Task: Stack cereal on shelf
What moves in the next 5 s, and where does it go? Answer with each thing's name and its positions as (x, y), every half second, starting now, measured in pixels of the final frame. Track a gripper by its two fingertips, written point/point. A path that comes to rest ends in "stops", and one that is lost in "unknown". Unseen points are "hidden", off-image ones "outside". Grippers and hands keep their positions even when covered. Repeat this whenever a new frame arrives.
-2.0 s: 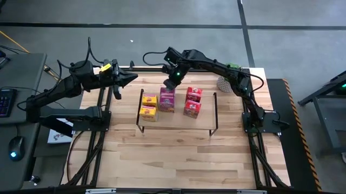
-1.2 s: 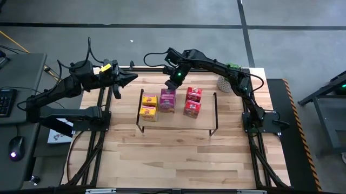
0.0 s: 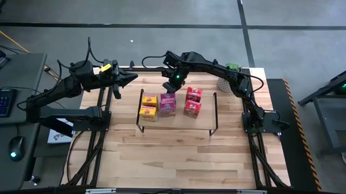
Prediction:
robot's right gripper: (167, 97)/(167, 97) (167, 100)/(167, 100) (164, 90)/(164, 90) (173, 83)/(173, 83) (180, 98)/(180, 98) (179, 99)/(179, 99) (178, 95)/(178, 95) (177, 96)/(177, 96) (177, 100)/(177, 100) stops

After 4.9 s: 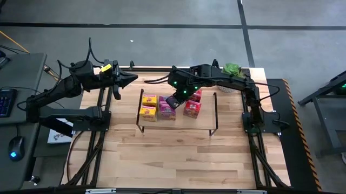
red cereal box: (194, 95) (194, 95) (194, 95) (194, 95) (194, 95) (194, 95) (194, 96) (195, 101) stops
robot's right gripper: (175, 102)/(175, 102) (181, 91)/(181, 91) (193, 77)/(193, 77) (193, 79)/(193, 79) (190, 84)/(190, 84) (190, 87)/(190, 87) (189, 92)/(189, 92) (190, 99)/(190, 99) (188, 102)/(188, 102) (185, 91)/(185, 91) (201, 92)/(201, 92)

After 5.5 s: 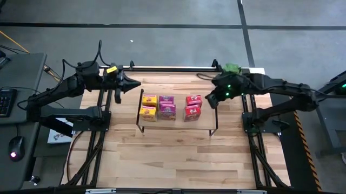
robot's left gripper: (141, 82)/(141, 82) (141, 84)/(141, 84) (141, 84)/(141, 84) (135, 82)/(135, 82) (129, 85)/(129, 85) (127, 94)/(127, 94) (127, 101)/(127, 101) (134, 108)/(134, 108) stops
robot's right gripper: (205, 97)/(205, 97) (202, 100)/(202, 100) (200, 100)/(200, 100) (210, 101)/(210, 101) (210, 96)/(210, 96) (210, 88)/(210, 88) (208, 86)/(208, 86) (208, 91)/(208, 91) (217, 101)/(217, 101) (221, 103)/(221, 103) (217, 105)/(217, 105)

